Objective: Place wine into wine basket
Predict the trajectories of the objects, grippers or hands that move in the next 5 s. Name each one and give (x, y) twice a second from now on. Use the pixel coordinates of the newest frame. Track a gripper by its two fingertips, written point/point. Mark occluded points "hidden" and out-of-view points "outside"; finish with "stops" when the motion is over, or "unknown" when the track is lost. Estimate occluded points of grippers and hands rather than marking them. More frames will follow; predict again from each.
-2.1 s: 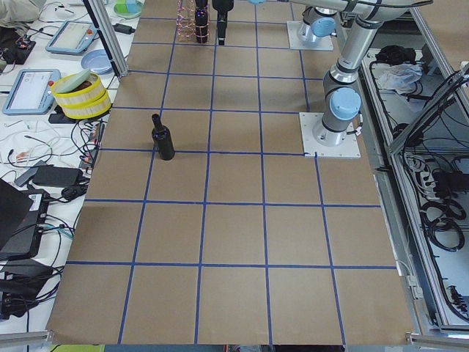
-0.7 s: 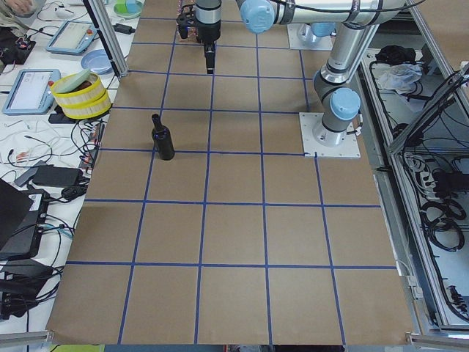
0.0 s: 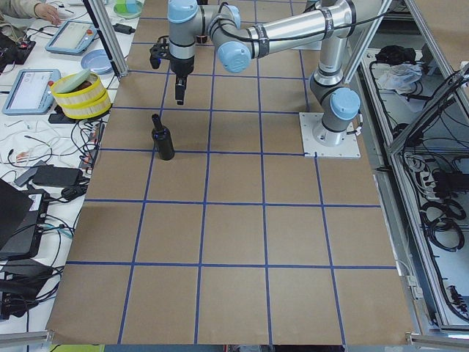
dark wine bottle: (163, 139) (163, 139) (163, 139) (163, 139) (163, 139) (163, 139) (163, 139) (163, 139) (163, 139) (163, 133) (173, 111)
robot's left gripper: (181, 104)/(184, 87) (169, 120)/(175, 104) (164, 127)/(170, 110) (158, 128)/(165, 112) (157, 130)/(163, 114) (154, 129)/(160, 116) (154, 128)/(159, 116) (154, 129)/(159, 118) (156, 128)/(158, 120) (156, 125)/(158, 119) (164, 99)/(166, 93)

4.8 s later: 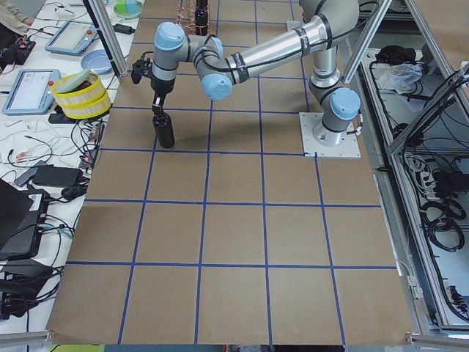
dark wine bottle: (163, 127) (187, 89) (212, 58) (216, 55) (217, 56) (217, 58) (217, 61) stops
robot's left gripper: (157, 114)/(159, 108) (182, 75)/(183, 69) (209, 44)/(211, 39) (216, 37)/(217, 33) (216, 40)/(216, 36) (215, 44)/(216, 40) (215, 46)/(216, 42) (216, 47)/(217, 42) stops

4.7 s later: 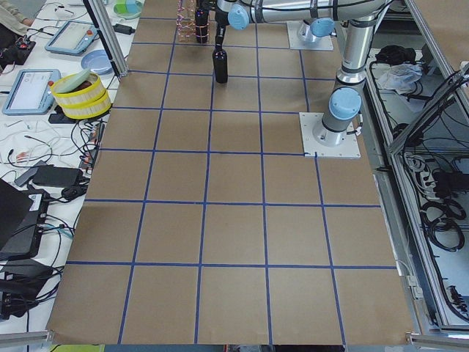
dark wine bottle: (220, 62) (221, 62) (221, 62) (221, 62) (221, 62) (221, 62) (221, 62) (221, 62) (221, 61) (221, 60) (223, 40)
robot's left gripper: (218, 49)/(218, 44) (216, 49)/(217, 37) (203, 39)/(204, 25) (211, 50)/(212, 34) (219, 50)/(219, 35) stops
robot's right gripper: outside outside outside (217, 9)/outside (220, 29)/(223, 17) (219, 44)/(221, 32) (220, 52)/(221, 39) (221, 50)/(223, 39) (222, 50)/(223, 41) (220, 47)/(221, 43) (220, 34)/(221, 30)

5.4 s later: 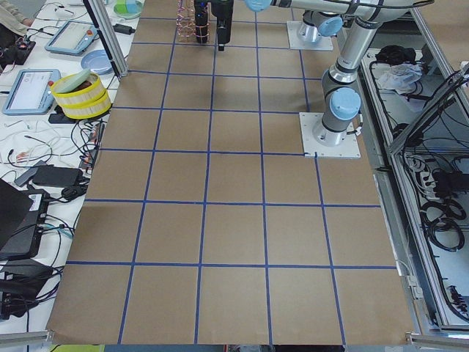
dark wine bottle: (224, 24) (215, 16) (206, 9) (202, 7) (202, 12) stops
robot's right gripper: (224, 5)/(225, 1) outside outside outside outside outside outside outside outside outside outside

